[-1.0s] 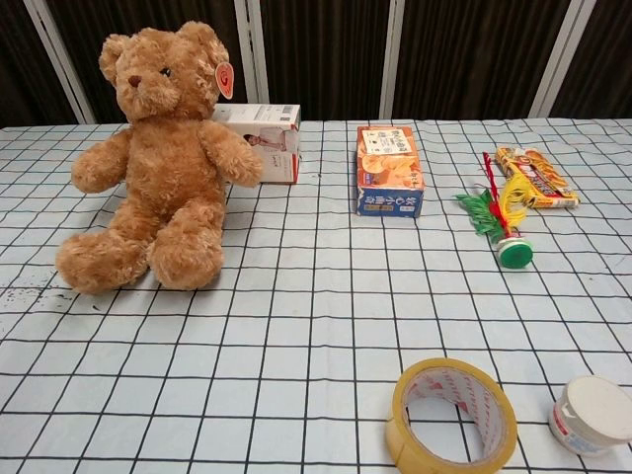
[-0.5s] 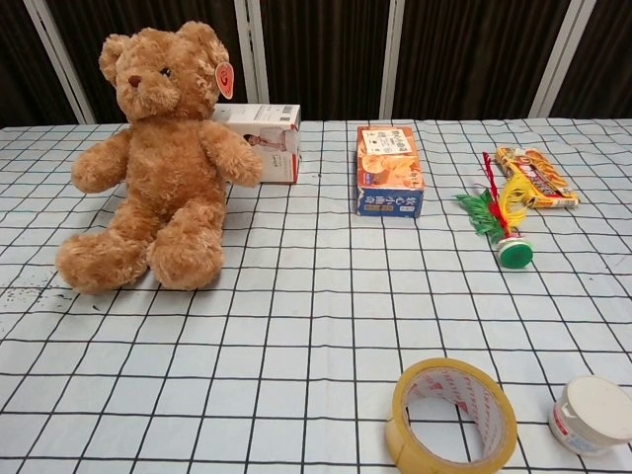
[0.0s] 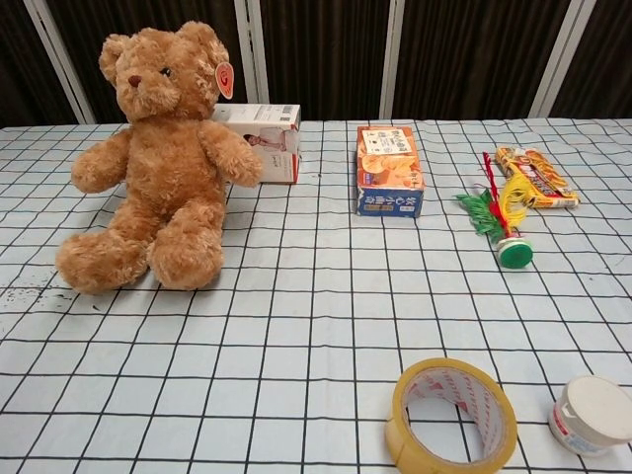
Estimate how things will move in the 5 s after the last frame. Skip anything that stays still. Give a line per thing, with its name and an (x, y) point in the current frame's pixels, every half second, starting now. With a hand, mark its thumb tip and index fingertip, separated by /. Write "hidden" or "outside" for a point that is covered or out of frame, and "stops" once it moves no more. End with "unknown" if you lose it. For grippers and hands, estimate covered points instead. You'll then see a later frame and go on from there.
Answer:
black robot hand with orange thumb: outside outside outside (47, 164)/(46, 135) (108, 176)/(83, 151) (121, 175)/(92, 153) (118, 166)/(97, 148) (113, 153)/(105, 140) (115, 155)/(106, 142) (113, 148)/(104, 138) (119, 161)/(110, 151)

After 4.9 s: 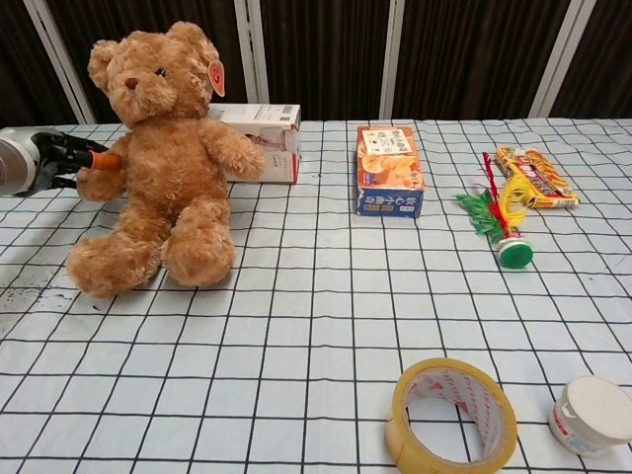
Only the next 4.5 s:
black robot hand with orange thumb: (120, 161)/(111, 151) (118, 164)/(109, 153) (120, 161)/(111, 149) (126, 151)/(118, 139) (126, 146)/(117, 133) (129, 146)/(117, 129) (105, 143)/(93, 115) (27, 132)/(20, 95) outside outside

